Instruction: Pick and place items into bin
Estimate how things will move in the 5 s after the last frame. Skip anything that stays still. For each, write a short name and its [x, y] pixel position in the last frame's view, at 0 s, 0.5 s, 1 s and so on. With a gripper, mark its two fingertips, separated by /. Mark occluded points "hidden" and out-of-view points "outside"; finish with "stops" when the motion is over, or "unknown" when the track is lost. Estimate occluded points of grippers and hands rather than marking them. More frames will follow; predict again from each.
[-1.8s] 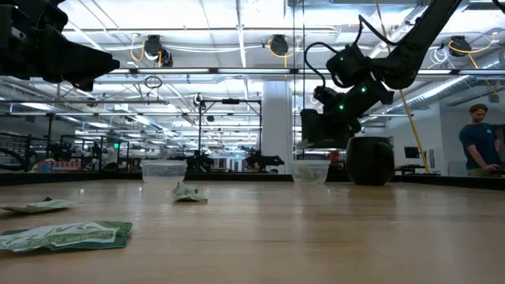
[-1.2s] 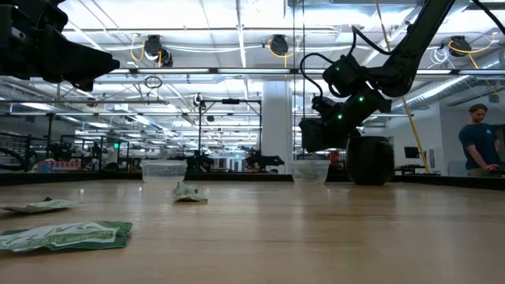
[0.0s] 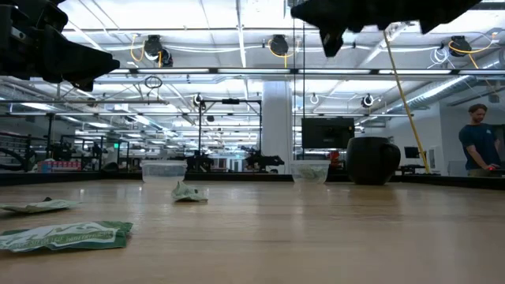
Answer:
left gripper: [119, 64]/[111, 56] [119, 64]/[111, 56] [119, 64]/[111, 56] [119, 64]/[111, 56] [119, 64]/[111, 56] [119, 64]/[111, 56] [119, 64]/[111, 56] [117, 47]/[109, 36] [117, 17]/[107, 4] [135, 51]/[125, 44] [167, 132]/[159, 127]
right gripper: [292, 13]/[300, 4] [332, 32]/[338, 28] [363, 42]/[368, 39] [382, 37]/[387, 33] [399, 36]/[404, 32] [398, 48]/[403, 43] stops

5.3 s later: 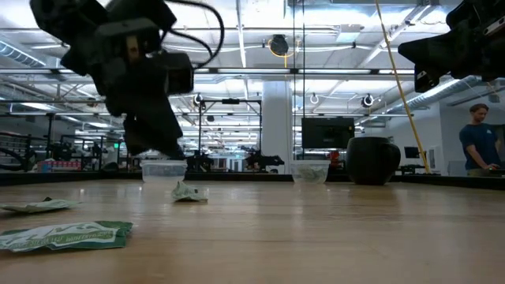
crumpled pale green packet: [189, 193] [184, 193] [183, 193] [183, 193] [192, 173] [208, 139] [210, 85] [190, 77] [168, 94] [166, 124] [165, 149]
left gripper: [183, 158]/[173, 153] [180, 183]/[175, 187] [185, 184]/[177, 188] [190, 186]/[179, 190] [199, 166]/[189, 170] [212, 134]/[204, 138] [212, 81]/[207, 86] [191, 73]/[188, 75] [169, 88]/[166, 91] [168, 116]/[165, 118] [169, 136]/[166, 138]

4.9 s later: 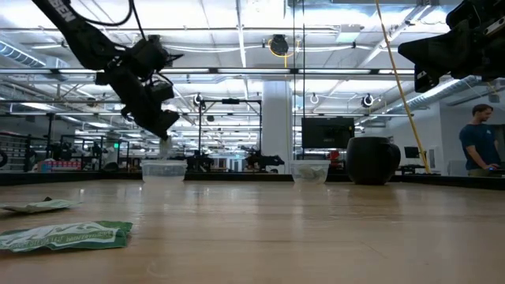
crumpled pale green packet: [165, 148] [165, 156] [164, 165] [164, 174] stops
flat white and green packet: [41, 206] [41, 206] [41, 206] [41, 206] [41, 206] [41, 206] [41, 206] [41, 206] [64, 202] [61, 203] [58, 202]
left gripper: [167, 138]/[164, 140] [178, 129]/[174, 131] [188, 120]/[184, 122] [199, 111]/[194, 114] [128, 101]/[121, 106] [47, 106]/[16, 85] [30, 168]/[0, 162] [47, 202]/[0, 201] [69, 193]/[39, 197] [68, 198]/[48, 202] [65, 203]/[11, 204]

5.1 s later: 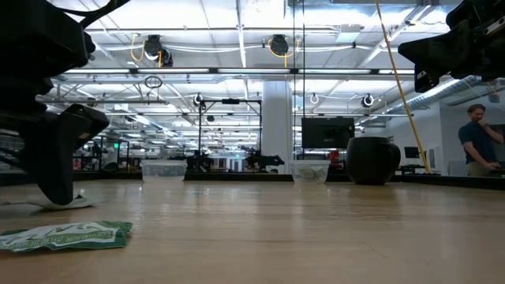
flat white and green packet: [58, 202] [64, 199] [98, 167] [140, 128] [166, 109] [168, 123] [165, 153] [167, 174] [168, 178] stops
left gripper: [65, 204]/[2, 204] [65, 204]/[33, 210] [100, 170]/[82, 176] [145, 127]/[135, 131] [172, 106]/[167, 108] [174, 120]/[170, 122] [169, 150]/[165, 151] [171, 158]/[164, 158] [176, 145]/[170, 146] [182, 128]/[176, 131] [169, 96]/[163, 100]

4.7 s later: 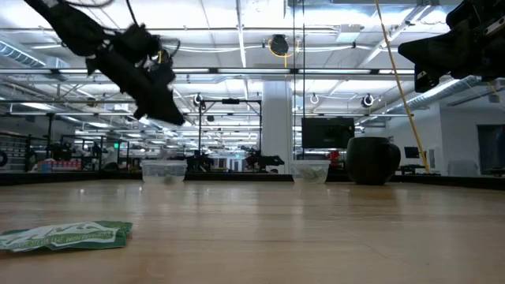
green stevia packet: [63, 236] [63, 236] [63, 236] [63, 236] [63, 236] [63, 236] [63, 236] [73, 234] [110, 224] [153, 205] [167, 171]
left gripper: [185, 121]/[179, 125] [159, 80]/[151, 84] [107, 64]/[86, 65] [59, 75]/[15, 72] [64, 78]/[8, 75] [70, 81]/[1, 78] [58, 174]/[0, 181] [63, 223]/[0, 237] [96, 217]/[51, 228] [136, 197]/[126, 204] [162, 159]/[155, 164]

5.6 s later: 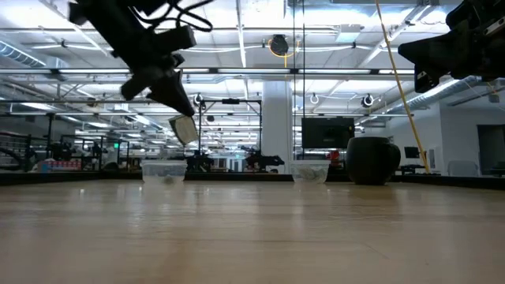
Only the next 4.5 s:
green stevia packet: [184, 129] [175, 127] [173, 149] [167, 167] [162, 171] stops
left gripper: [193, 113]/[189, 116] [182, 115]/[178, 118] [179, 138]/[175, 140] [172, 159]/[168, 159] [170, 162]/[164, 162] [171, 150]/[165, 152] [164, 120]/[156, 126] [140, 84]/[137, 99] [73, 62]/[71, 75] [9, 66]/[0, 67]

